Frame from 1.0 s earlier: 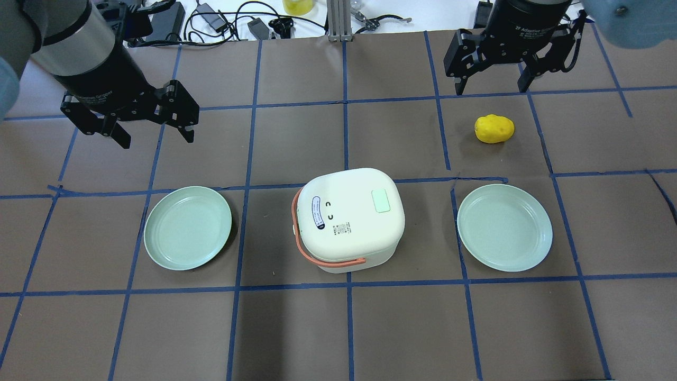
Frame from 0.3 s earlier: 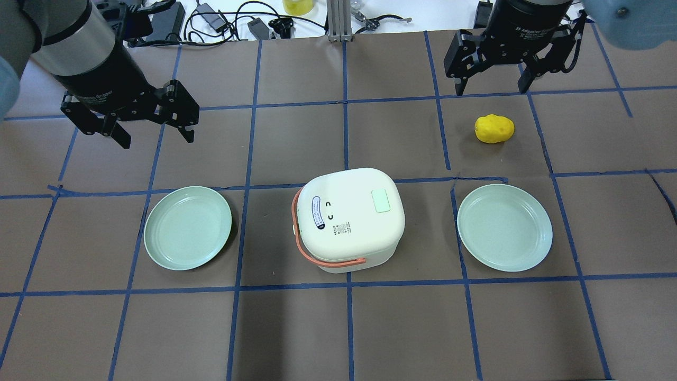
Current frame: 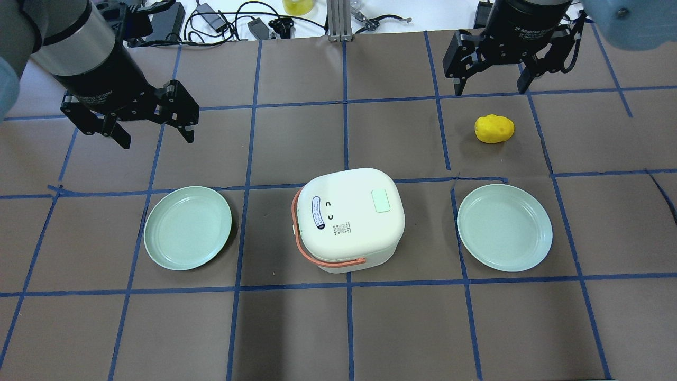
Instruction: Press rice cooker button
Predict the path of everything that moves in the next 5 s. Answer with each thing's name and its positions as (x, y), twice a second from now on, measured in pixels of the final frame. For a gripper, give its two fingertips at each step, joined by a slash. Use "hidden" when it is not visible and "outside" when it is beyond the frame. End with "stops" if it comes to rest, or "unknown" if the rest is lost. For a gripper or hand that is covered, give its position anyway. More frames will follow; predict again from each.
white rice cooker lid: (350, 213) (350, 213) (350, 213) (350, 213) (350, 213) (350, 213) (350, 213) (351, 214) (350, 212) (348, 206) (299, 198)
robot's right gripper: (460, 90)/(518, 88) (460, 90)/(518, 88) (462, 96)/(509, 95) (446, 134)/(448, 134) (408, 175)/(409, 175) (388, 194)/(389, 194) (384, 198)/(384, 198) (383, 200)/(384, 199) (380, 188)/(392, 188) (393, 136)/(441, 134) (450, 89)/(510, 88)

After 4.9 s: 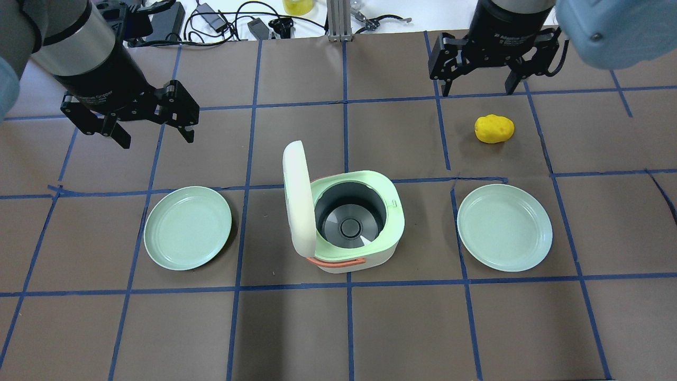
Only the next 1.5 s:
robot's right gripper: (446, 92)/(505, 90) (461, 84)/(520, 83) stops

